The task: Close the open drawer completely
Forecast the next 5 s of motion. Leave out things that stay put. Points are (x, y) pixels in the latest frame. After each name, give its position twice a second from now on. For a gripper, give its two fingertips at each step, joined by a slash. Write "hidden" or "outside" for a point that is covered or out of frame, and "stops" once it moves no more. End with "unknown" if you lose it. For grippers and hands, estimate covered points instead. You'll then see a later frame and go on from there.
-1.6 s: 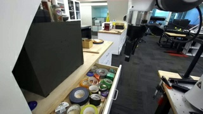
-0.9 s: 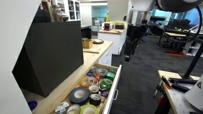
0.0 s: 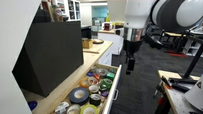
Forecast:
gripper: (126, 63)/(127, 73) (118, 70)/(125, 81) (116, 73)/(125, 83) (116, 74)/(126, 84) (111, 83)/(123, 92) (105, 88)/(119, 96) (105, 89)/(119, 97) (105, 95)/(119, 102) (104, 100)/(118, 106) (104, 103)/(117, 108) (104, 103)/(116, 108)

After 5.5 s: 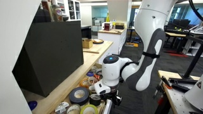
white drawer with tape rolls: (92, 91) (93, 91) (92, 91) (90, 91) (83, 90) (77, 89) (73, 88) (70, 88) stops
gripper: (106, 104)/(114, 107) (107, 104)/(110, 105) (107, 104)/(110, 105) (104, 103)/(107, 104) (95, 100)/(98, 101) (86, 96)/(88, 97) (81, 95)/(83, 96) (79, 94)/(81, 95) (76, 92)/(82, 94) (71, 88)/(82, 91) (77, 88)/(89, 92)

